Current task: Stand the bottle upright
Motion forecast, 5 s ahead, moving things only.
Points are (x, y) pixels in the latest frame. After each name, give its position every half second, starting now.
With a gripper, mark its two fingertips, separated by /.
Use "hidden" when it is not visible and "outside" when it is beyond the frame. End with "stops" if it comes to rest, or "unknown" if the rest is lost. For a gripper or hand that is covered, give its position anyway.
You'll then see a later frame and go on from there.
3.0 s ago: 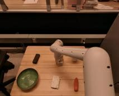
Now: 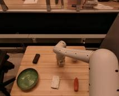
clear plastic bottle with white cap: (60, 61) (60, 61) (60, 61) (57, 59) (54, 56) (53, 56) (53, 56) (53, 56) (52, 55) stops
robot's right gripper: (62, 63)/(61, 63) (62, 63)/(61, 63) (62, 63)/(61, 63) (59, 62)/(58, 62) (56, 60)/(55, 60) (52, 58)/(51, 59) (51, 57)/(50, 57) (52, 59)/(51, 59) (53, 60)/(52, 60) (55, 60)/(54, 61) (56, 61)/(55, 62)

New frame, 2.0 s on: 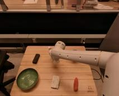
clear plastic bottle with white cap: (54, 56) (53, 56) (53, 56) (53, 56) (52, 55) (52, 55) (52, 55) (51, 55) (51, 54) stops
robot's right gripper: (56, 60)/(55, 60) (52, 58)/(51, 59) (51, 57)/(50, 57) (52, 59)/(51, 59) (53, 60)/(52, 60) (55, 60)/(54, 61) (56, 61)/(55, 62) (57, 61)/(56, 62) (54, 59)/(53, 60) (51, 58)/(51, 58) (54, 59)/(53, 59)

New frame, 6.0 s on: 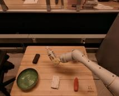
clear plastic bottle with white cap: (53, 56) (53, 57) (54, 57) (54, 58) (54, 58) (55, 59) (55, 59) (56, 60) (56, 60) (57, 60) (57, 60)
robot's right gripper: (56, 61)/(55, 62) (55, 60)/(55, 61) (54, 60)/(53, 61) (55, 61)/(55, 62) (56, 62)/(55, 63) (58, 63)/(57, 64) (57, 63)/(56, 64) (58, 64)/(57, 65) (60, 62)/(56, 68) (59, 63)/(58, 66) (59, 65)/(59, 65)

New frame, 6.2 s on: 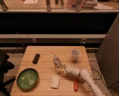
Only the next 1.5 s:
clear plastic bottle with white cap: (57, 64) (57, 64) (58, 65) (59, 66)

